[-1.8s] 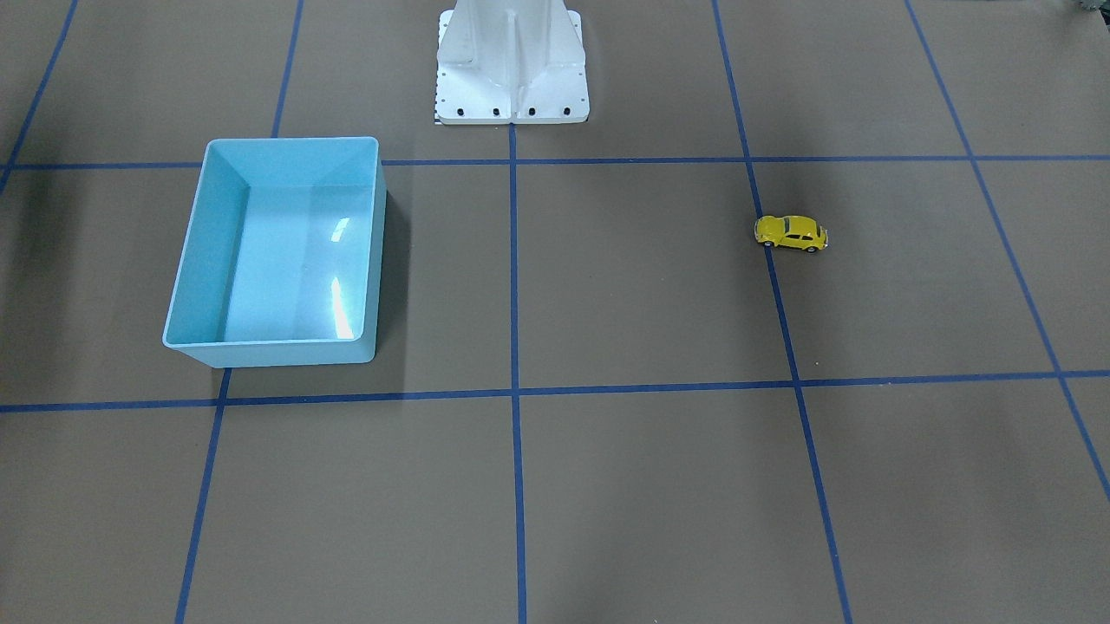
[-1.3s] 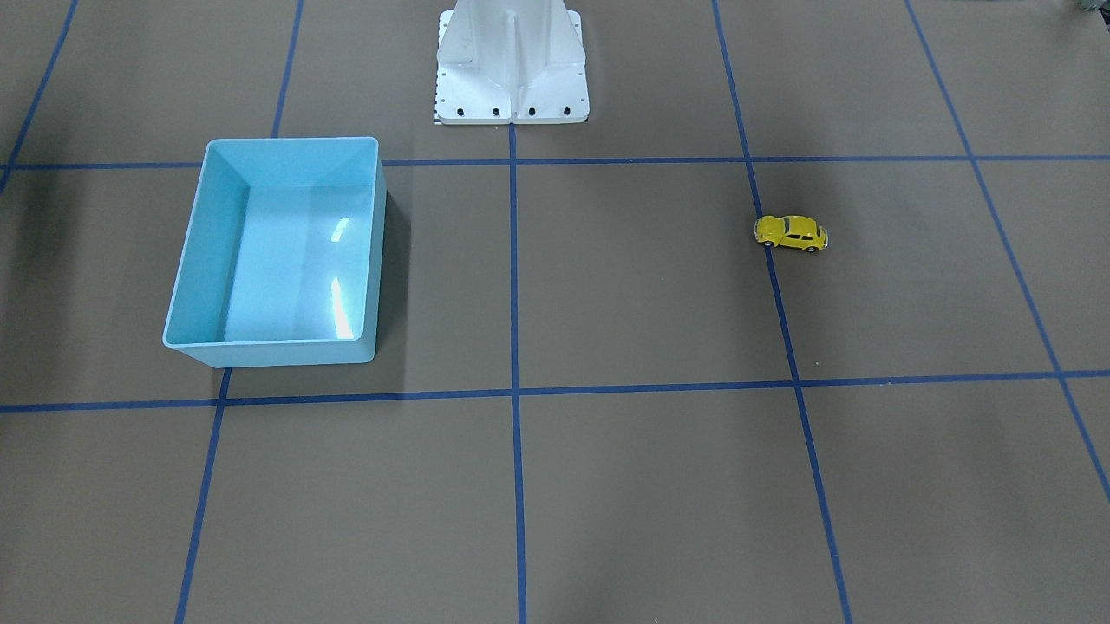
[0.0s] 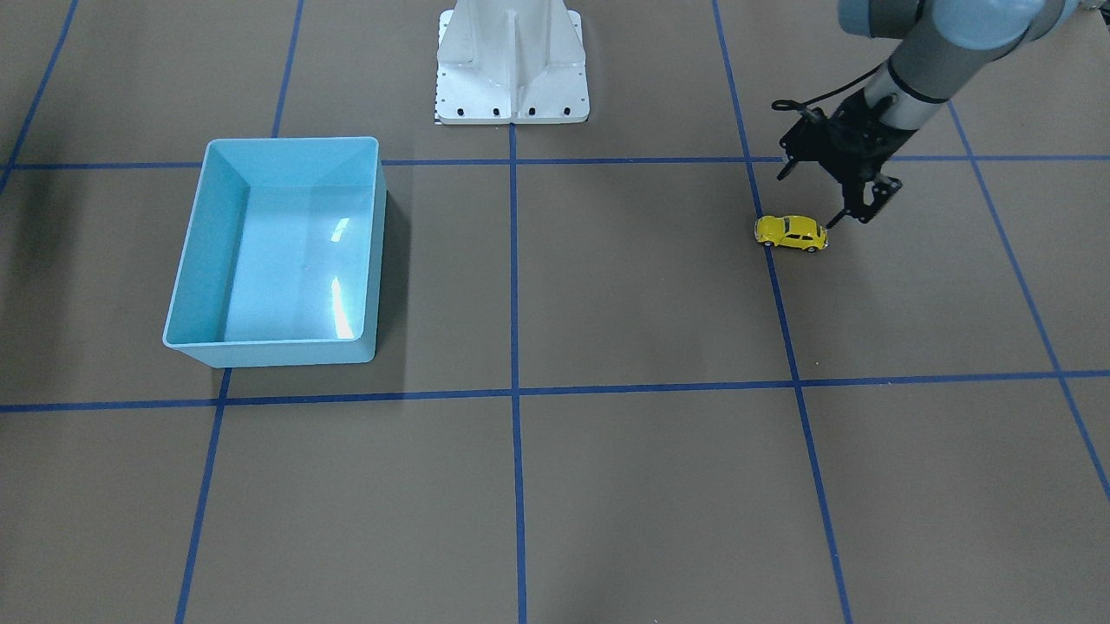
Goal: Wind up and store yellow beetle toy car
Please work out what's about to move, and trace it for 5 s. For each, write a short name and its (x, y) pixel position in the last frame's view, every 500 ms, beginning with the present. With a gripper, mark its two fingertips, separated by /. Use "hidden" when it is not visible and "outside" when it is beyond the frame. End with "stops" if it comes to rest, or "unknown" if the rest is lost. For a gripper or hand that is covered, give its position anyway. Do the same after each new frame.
yellow beetle toy car: (791, 232) (791, 232) (791, 232) (791, 232) (791, 232) (791, 232) (791, 232) (791, 232) (792, 233) (792, 234) (816, 254)
robot's left gripper: (828, 225)/(783, 181) (802, 222)/(780, 175) (796, 223)/(788, 177) (782, 223)/(779, 178) (788, 233)/(785, 189) (777, 246)/(776, 204) (776, 253)/(776, 214) (775, 255)/(775, 217) (776, 255)/(774, 218) (774, 248)/(772, 224) (797, 258)/(794, 233)

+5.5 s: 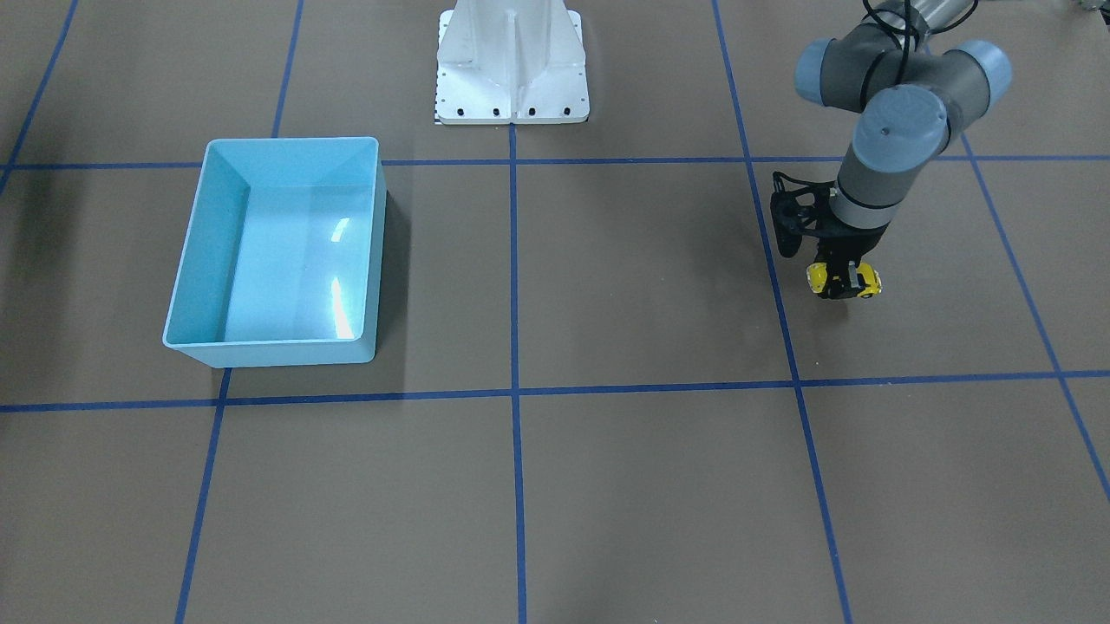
yellow beetle toy car: (845, 279) (834, 300) (824, 320) (810, 330) (793, 328) (776, 326) (776, 326) (777, 326) (784, 325) (791, 324) (799, 321)
robot's left gripper: (828, 294)/(822, 266) (824, 343)/(820, 313) (812, 350)/(805, 320) (796, 346)/(789, 317) (776, 345)/(771, 316) (762, 341)/(758, 312) (760, 342)/(756, 313) (763, 341)/(759, 313) (766, 342)/(762, 313) (773, 339)/(769, 310) (779, 335)/(776, 307)

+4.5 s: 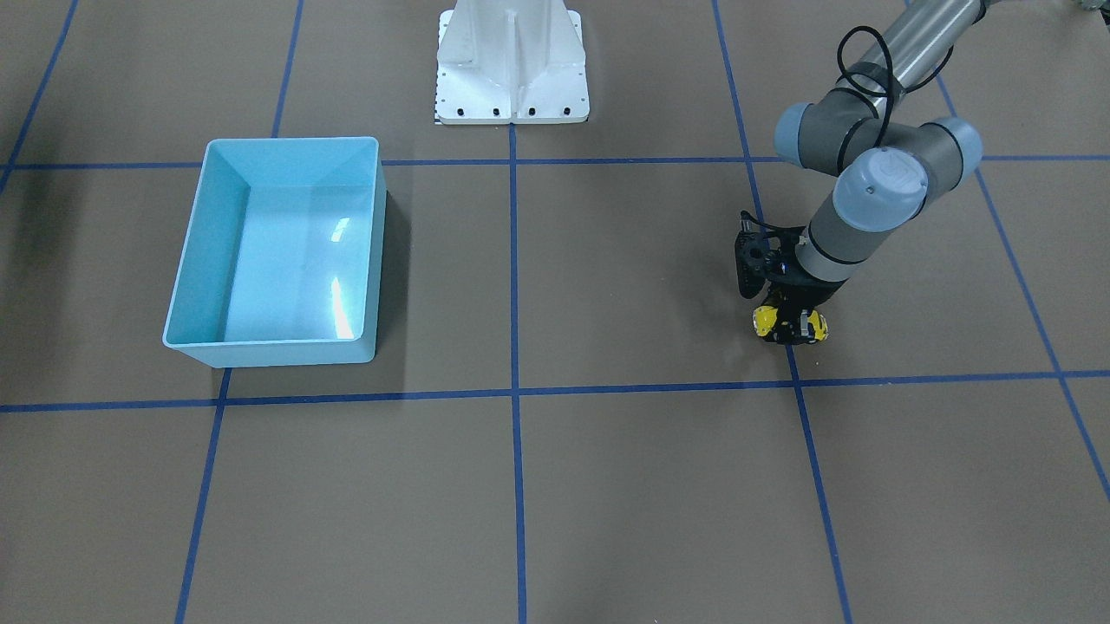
yellow beetle toy car: (791, 324) (798, 321) (806, 319) (814, 316) (823, 315) (836, 312) (849, 309) (862, 305) (868, 301) (837, 297) (806, 293)
robot's left gripper: (773, 339)/(769, 311) (779, 335)/(776, 307) (787, 332)/(784, 304) (795, 330)/(791, 302) (803, 328)/(800, 300) (817, 326)/(813, 299) (830, 323)/(827, 296) (844, 319)/(840, 292) (855, 314)/(852, 287) (861, 312)/(858, 285) (865, 320)/(861, 274)

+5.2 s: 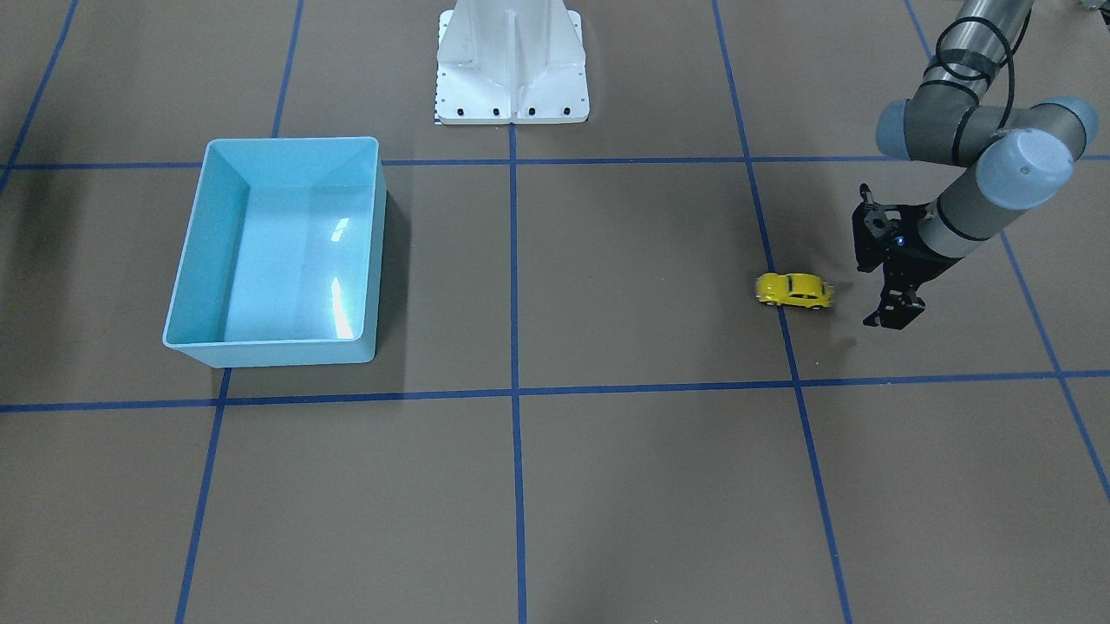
yellow beetle toy car: (794, 291) (617, 269) (446, 248) stops
robot's left gripper: (869, 322)/(864, 272) (873, 322)/(867, 272) (874, 322)/(869, 272) (914, 332)/(901, 280) (1083, 330)/(1031, 278) outside outside outside stops
robot's right gripper: outside outside outside outside outside (123, 231)/(37, 257) (310, 153)/(242, 204) (373, 169)/(350, 227) (423, 176)/(415, 230) (444, 191)/(442, 238) (452, 202)/(453, 246)

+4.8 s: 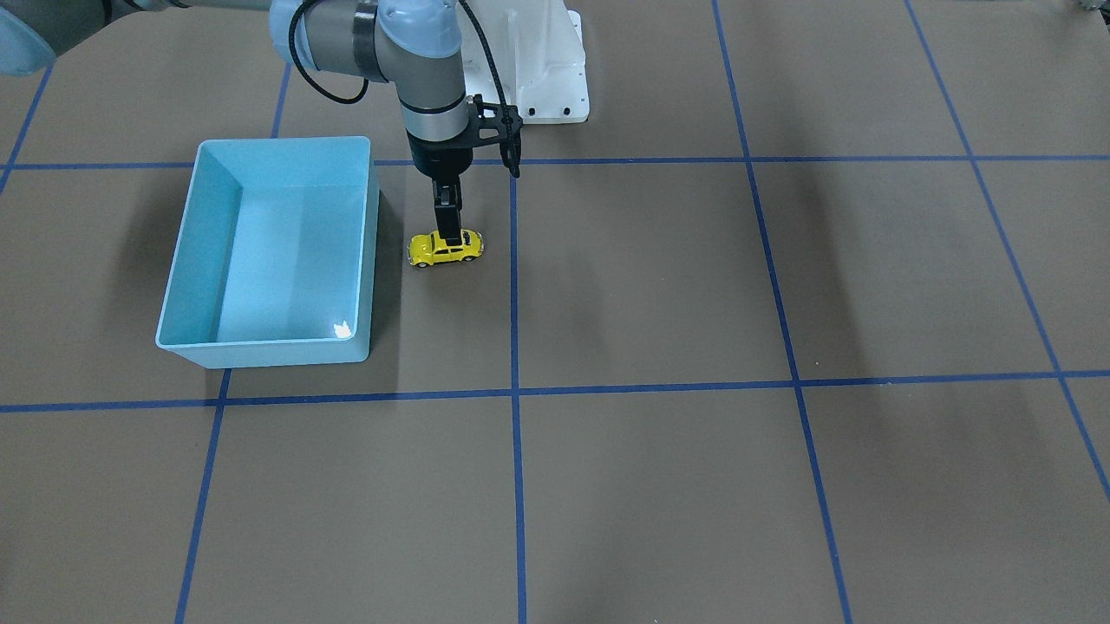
yellow beetle toy car: (446, 248) (446, 248) (446, 248) (446, 248) (446, 248) (454, 243) (470, 235) (486, 226) (445, 218) (381, 209) (316, 201)
robot's right gripper: (453, 200)/(454, 245) (448, 204)/(449, 248) (444, 213)/(444, 256) (447, 223)/(448, 267) (447, 225)/(447, 269) (447, 224)/(447, 266) (449, 236)/(450, 257) (484, 220)/(485, 242) (451, 200)/(450, 226) (365, 186)/(362, 213) (311, 184)/(305, 210)

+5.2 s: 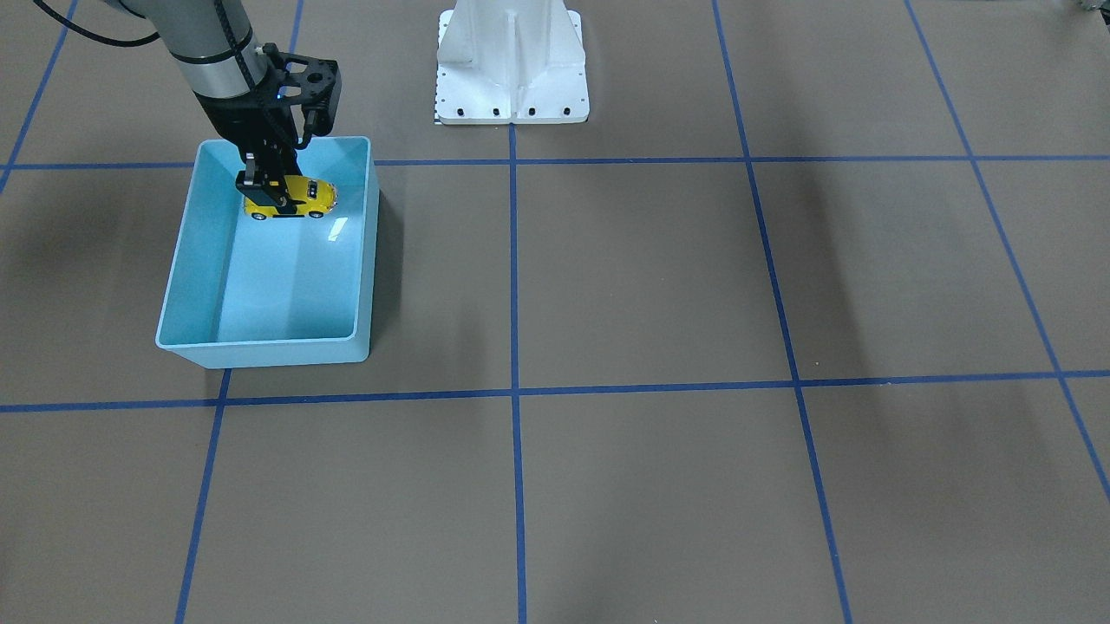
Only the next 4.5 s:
yellow beetle toy car: (291, 198) (284, 232) (286, 250) (289, 260) stops
robot's right gripper: (297, 186)/(291, 213) (287, 217)/(280, 243) (293, 246)/(288, 270) (299, 236)/(292, 273) (303, 201)/(291, 252) (213, 211)/(161, 264) (14, 241)/outside outside outside outside

